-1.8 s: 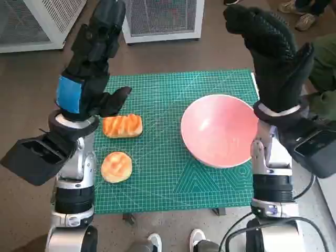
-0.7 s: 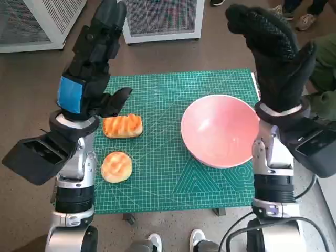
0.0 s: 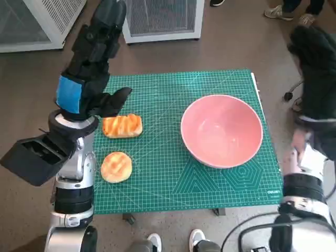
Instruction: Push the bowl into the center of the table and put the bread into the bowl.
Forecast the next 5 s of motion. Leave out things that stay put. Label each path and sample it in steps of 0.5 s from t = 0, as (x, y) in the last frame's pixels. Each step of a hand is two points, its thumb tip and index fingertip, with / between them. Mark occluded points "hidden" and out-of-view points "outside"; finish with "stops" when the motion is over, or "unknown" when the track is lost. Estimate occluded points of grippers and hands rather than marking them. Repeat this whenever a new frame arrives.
pink bowl: (222, 131) (222, 131) (222, 131) (221, 131) (218, 130) (215, 128) (208, 129) (200, 129) (190, 130) (183, 131) (182, 131)
left robot hand: (130, 89)/(122, 3) (129, 89)/(122, 3) (129, 89)/(121, 3) (127, 89)/(119, 2) (125, 90)/(116, 2) (122, 90)/(112, 3) (120, 89)/(110, 1) (119, 89)/(109, 1) (118, 91)/(106, 2) (117, 90)/(103, 3) (116, 92)/(102, 7)
right robot hand: (334, 46)/(293, 33) (331, 59)/(291, 49) (328, 71)/(289, 65) (312, 82)/(278, 79) (294, 86)/(265, 83) (276, 90)/(252, 88) (266, 89)/(244, 88) (258, 88)/(235, 86) (248, 83)/(226, 82) (240, 81)/(217, 81) (238, 78)/(215, 78)

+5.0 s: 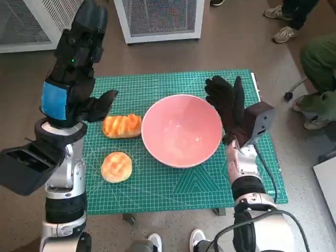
left robot hand: (116, 92)/(102, 7) (116, 97)/(103, 11) (116, 102)/(104, 15) (115, 111)/(109, 31) (115, 122)/(116, 56) (115, 132)/(123, 81) (115, 136)/(124, 91) (117, 138)/(125, 98) (119, 140)/(126, 105) (121, 139)/(128, 106) (122, 137)/(130, 107)
right robot hand: (238, 78)/(215, 78) (278, 66)/(228, 48) (318, 54)/(241, 19) (334, 52)/(244, 11) (332, 58)/(242, 16) (331, 63)/(239, 21) (328, 67)/(236, 25) (331, 68)/(239, 25) (333, 69)/(241, 26) (335, 70)/(242, 25) (335, 71)/(243, 24)

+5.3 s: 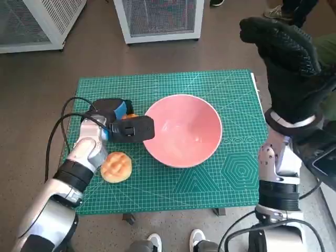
oblong ridged bread: (123, 125) (120, 123) (112, 111) (114, 86) (143, 90) (171, 98) (185, 113) (185, 120) (182, 126) (182, 131) (181, 136)
left robot hand: (123, 136)/(130, 109) (120, 134)/(125, 106) (112, 121)/(118, 94) (109, 98)/(118, 68) (133, 103)/(149, 71) (157, 110)/(178, 79) (171, 122)/(195, 96) (173, 129)/(196, 103) (166, 134)/(187, 101) (150, 133)/(171, 88) (134, 133)/(155, 75)
right robot hand: (335, 70)/(244, 24) (335, 71)/(246, 24) (335, 72)/(246, 25) (335, 73)/(245, 26) (335, 73)/(245, 26) (335, 73)/(246, 26) (335, 74)/(247, 27) (335, 75)/(247, 28) (335, 75)/(248, 27) (335, 75)/(249, 26) (335, 75)/(250, 25)

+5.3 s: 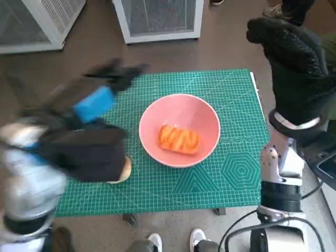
round bread bun: (117, 167) (117, 167) (117, 167) (117, 167) (117, 167) (117, 167) (117, 167) (117, 167) (117, 167) (116, 166) (108, 155)
left robot hand: (124, 132)/(145, 68) (108, 160)/(130, 92) (103, 172)/(128, 107) (104, 175)/(129, 119) (108, 176)/(132, 126) (112, 180)/(133, 134) (115, 181)/(130, 140) (117, 180)/(129, 150) (117, 179)/(128, 153) (116, 178)/(128, 154) (109, 168)/(123, 144)
right robot hand: (335, 75)/(251, 25) (335, 74)/(244, 27) (334, 72)/(241, 27) (333, 71)/(239, 27) (335, 71)/(242, 25) (335, 70)/(243, 24) (335, 70)/(244, 22) (335, 69)/(244, 20) (335, 72)/(242, 22) stops

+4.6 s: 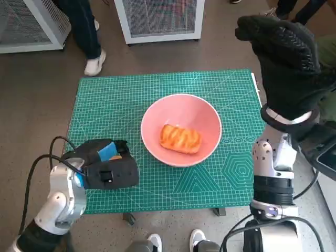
round bread bun: (116, 166) (107, 152) (108, 124) (129, 100) (163, 93) (188, 95) (190, 100) (185, 109) (182, 119) stops
left robot hand: (116, 178)/(128, 154) (107, 165)/(122, 142) (104, 139)/(121, 108) (122, 116)/(144, 85) (158, 106)/(180, 79) (182, 108)/(203, 86) (186, 112)/(206, 92) (184, 114)/(201, 94) (184, 110)/(203, 80) (183, 102)/(203, 64) (183, 85)/(180, 30)
right robot hand: (335, 73)/(241, 22) (335, 74)/(242, 22) (334, 70)/(240, 23) (334, 71)/(240, 24) (334, 73)/(239, 27) (335, 73)/(242, 26) (335, 74)/(244, 27) (335, 75)/(246, 27) (335, 75)/(246, 27) (335, 75)/(245, 27) (335, 72)/(245, 24)

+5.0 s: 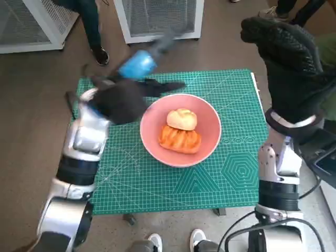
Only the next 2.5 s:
left robot hand: (183, 85)/(180, 30) (152, 64)/(135, 1) (132, 72)/(114, 3) (123, 78)/(109, 6) (118, 83)/(109, 10) (115, 86)/(108, 12)
right robot hand: (335, 72)/(245, 24) (335, 56)/(244, 12) (328, 47)/(238, 9) (323, 42)/(234, 7) (318, 38)/(231, 6) (314, 36)/(228, 5)

